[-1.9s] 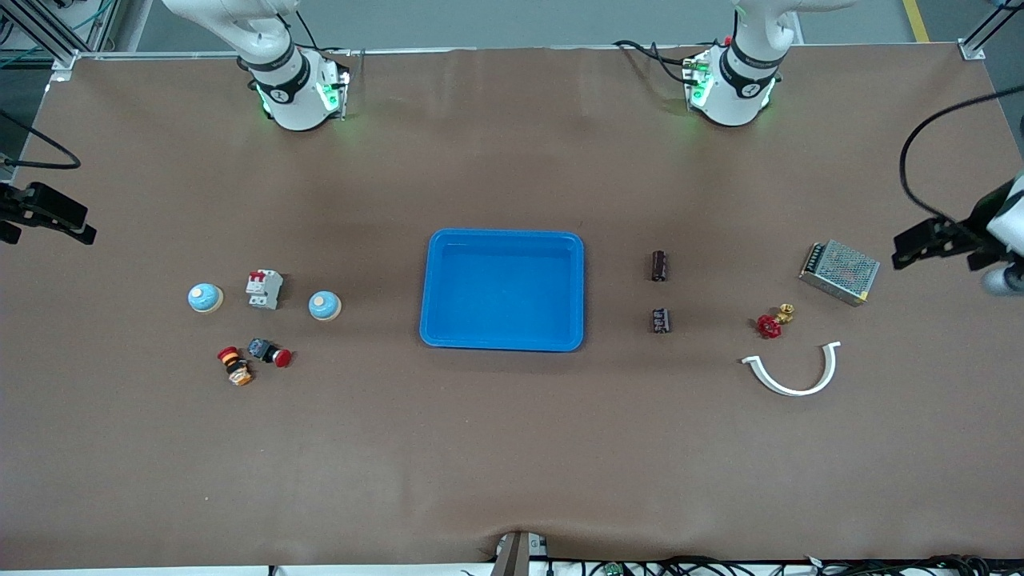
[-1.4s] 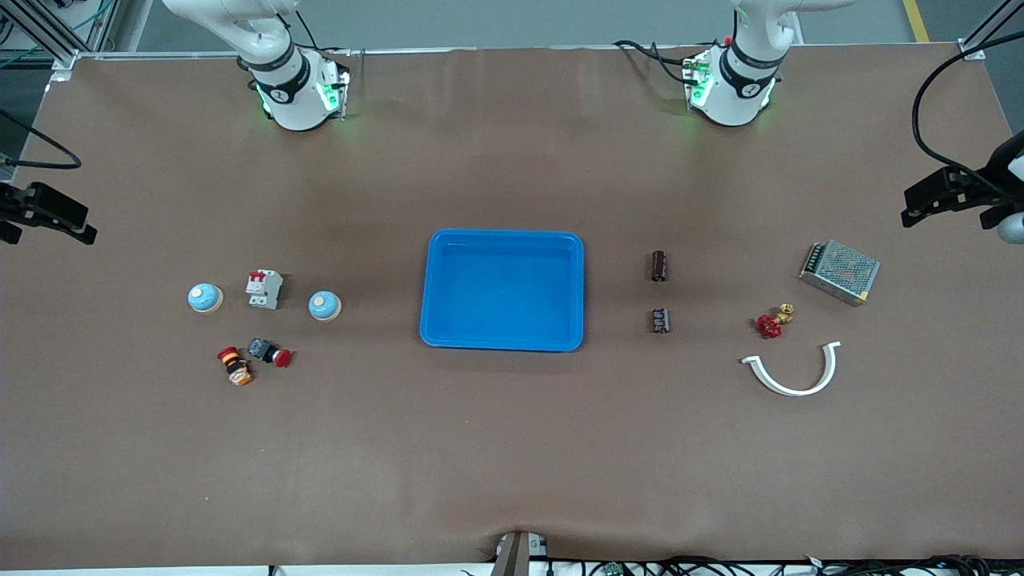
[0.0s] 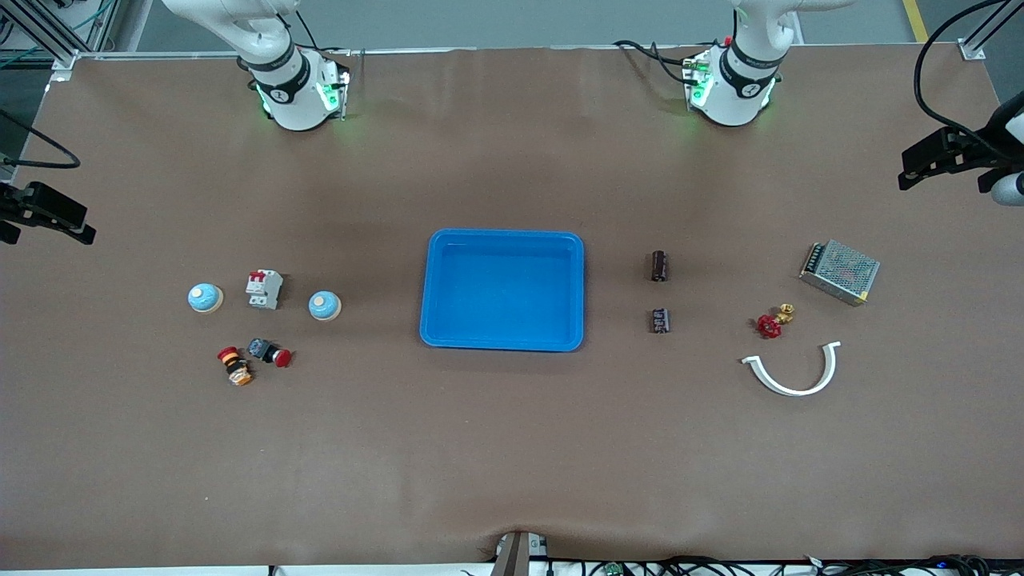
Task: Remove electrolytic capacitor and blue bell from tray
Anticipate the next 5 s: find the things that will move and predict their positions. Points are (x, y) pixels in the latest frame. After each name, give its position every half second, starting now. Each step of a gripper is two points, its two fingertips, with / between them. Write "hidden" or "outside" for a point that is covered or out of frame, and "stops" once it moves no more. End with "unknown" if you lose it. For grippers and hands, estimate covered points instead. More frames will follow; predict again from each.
robot's left gripper: (903, 185)/(976, 187) (915, 185)/(988, 185) (916, 187)/(987, 188) (926, 198)/(1000, 199) (924, 202)/(1000, 205) stops
robot's right gripper: (20, 237)/(90, 238) (18, 237)/(88, 238) (14, 237)/(85, 237) (21, 238)/(91, 238) (21, 239)/(92, 238) (22, 239)/(93, 238) (16, 241)/(87, 241) (17, 243)/(88, 243) (20, 244)/(92, 243) (18, 243)/(89, 243) (3, 244)/(68, 245)

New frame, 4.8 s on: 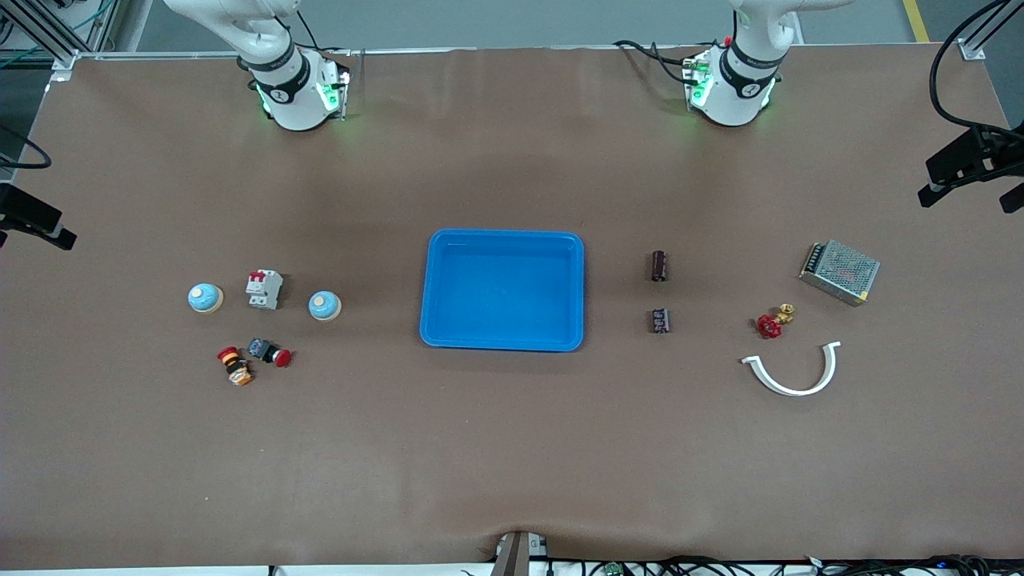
robot's left gripper: (924, 202)/(1000, 207) (920, 203)/(996, 208) (904, 217)/(979, 223) (908, 216)/(983, 225) (912, 207)/(988, 218) (905, 196)/(979, 207) stops

